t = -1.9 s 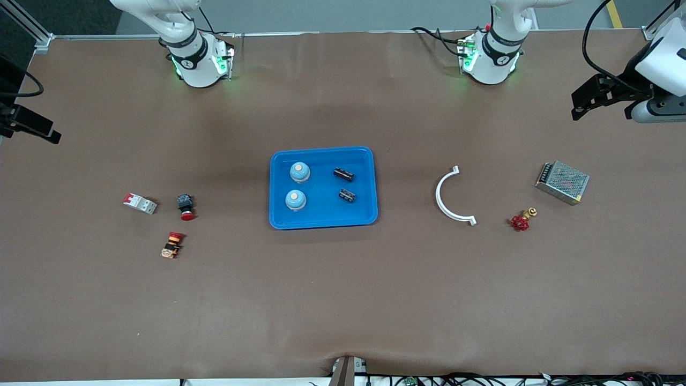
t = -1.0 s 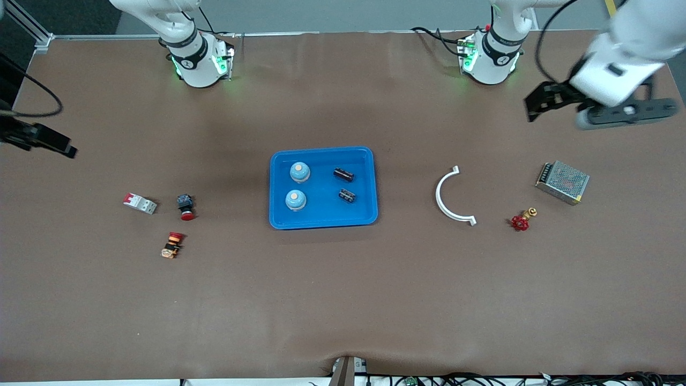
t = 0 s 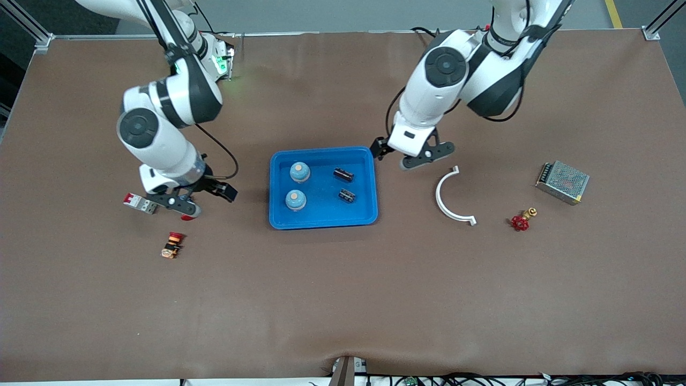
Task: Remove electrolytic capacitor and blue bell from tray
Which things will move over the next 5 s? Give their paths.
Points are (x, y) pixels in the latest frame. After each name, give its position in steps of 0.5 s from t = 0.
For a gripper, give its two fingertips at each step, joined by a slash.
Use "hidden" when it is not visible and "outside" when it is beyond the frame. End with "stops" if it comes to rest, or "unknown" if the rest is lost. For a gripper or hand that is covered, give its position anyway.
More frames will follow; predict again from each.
blue bell: (300, 172) (300, 172) (300, 172) hidden hidden hidden hidden hidden (279, 174) (212, 186) (181, 199)
long black capacitor: (343, 174) hidden hidden hidden hidden hidden hidden hidden hidden (468, 197) (468, 197)
robot's left gripper: (379, 157)/(409, 147) (350, 165)/(377, 152) (330, 170)/(354, 156) (331, 182)/(351, 164) (335, 180)/(351, 162) (342, 177)/(347, 171) (363, 186)/(370, 179) (422, 200)/(429, 192) (463, 199)/(470, 192) (470, 198)/(476, 191) (461, 206)/(478, 189)
robot's right gripper: (201, 188)/(230, 198) (240, 181)/(268, 191) (262, 176)/(288, 188) (284, 176)/(308, 187) (285, 175)/(309, 185) (288, 170)/(311, 180) (290, 168)/(313, 179) (293, 171)/(309, 179) (272, 168)/(290, 177) (192, 191)/(215, 187) (149, 208)/(171, 198)

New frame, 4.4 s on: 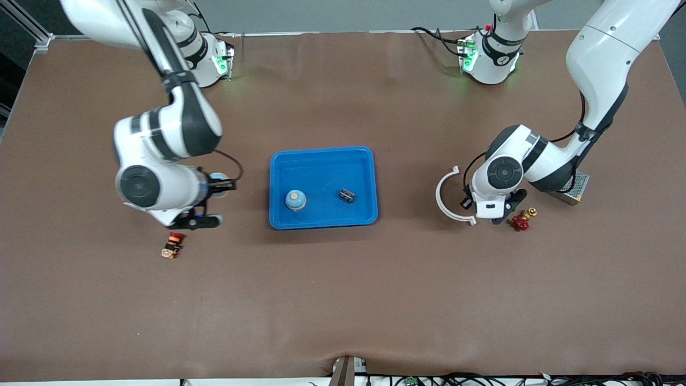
blue bell: (218, 183) (186, 197) (155, 211) (124, 224) (131, 230) (135, 233) stops
robot's left gripper: (470, 198)/(476, 191) (464, 204)/(479, 188) (441, 215)/(464, 196) (380, 206)/(402, 187) (353, 200)/(371, 180) (341, 203)/(353, 185) (343, 200)/(350, 190) (355, 208)/(361, 200) (415, 215)/(422, 206) (476, 207)/(485, 200) (505, 201)/(515, 195)
robot's right gripper: (205, 187)/(228, 185) (158, 204)/(181, 195) (114, 222)/(134, 209) (115, 232)/(134, 219) (123, 242)/(141, 230) (125, 241)/(142, 229) (129, 240)/(146, 228) (126, 243)/(148, 228) (127, 235)/(153, 224) (153, 219)/(182, 219) (185, 209)/(212, 215)

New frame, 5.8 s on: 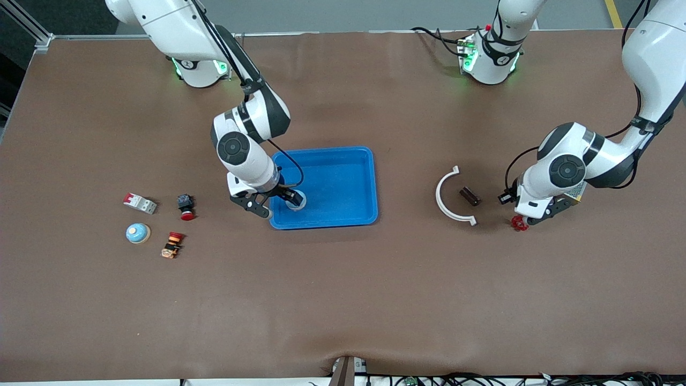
blue bell: (296, 199) (296, 199) (296, 199) (291, 201) (233, 205) (189, 193) (155, 185) (154, 178) stops
robot's left gripper: (506, 197)/(515, 192) (502, 202)/(522, 192) (500, 225)/(527, 212) (505, 233)/(538, 224) (508, 233)/(544, 227) (505, 228)/(543, 223) (514, 217)/(555, 211) (523, 193)/(567, 189) (542, 171)/(587, 163) (566, 148)/(612, 140) (574, 127)/(619, 123)
robot's right gripper: (273, 191)/(297, 202) (285, 192)/(308, 203) (288, 195)/(304, 202) (283, 195)/(299, 202) (223, 202)/(242, 207) (180, 194)/(199, 194) (134, 184)/(152, 181) (149, 178)/(166, 175) (138, 176)/(154, 174) stops

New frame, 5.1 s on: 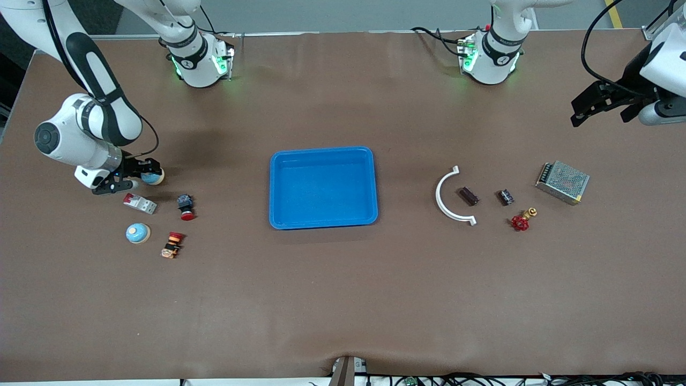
robot's left gripper: (574, 124)/(620, 119) (573, 118)/(618, 113) (573, 114)/(618, 109) (573, 113)/(618, 109) (573, 112)/(619, 107) (573, 112)/(619, 107) (573, 112)/(619, 107) (572, 112)/(618, 107) (567, 111)/(613, 108) stops
robot's right gripper: (143, 175)/(159, 172) (145, 176)/(161, 173) (140, 177)/(164, 172) (143, 173)/(166, 168) (136, 173)/(160, 167) (117, 171)/(146, 167) (106, 182)/(139, 179) (77, 188)/(114, 186) (54, 185)/(93, 185) (50, 183)/(89, 184) (39, 182)/(80, 183)

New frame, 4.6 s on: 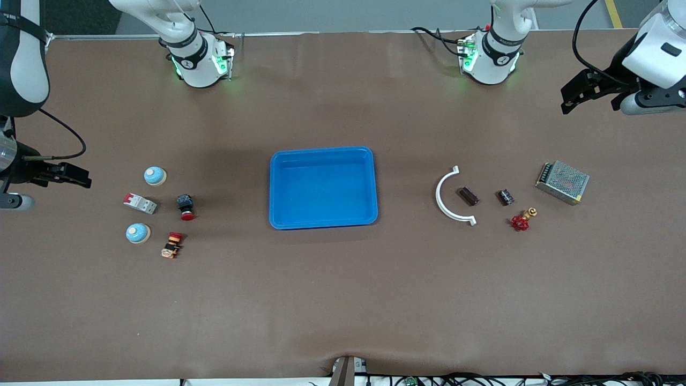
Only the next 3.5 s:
robot's right gripper: (49, 183)/(88, 184) (30, 178)/(73, 179) (6, 166)/(53, 168) outside/(46, 166) (8, 151)/(57, 154) (12, 146)/(61, 149) (22, 145)/(69, 147) (42, 143)/(86, 144)

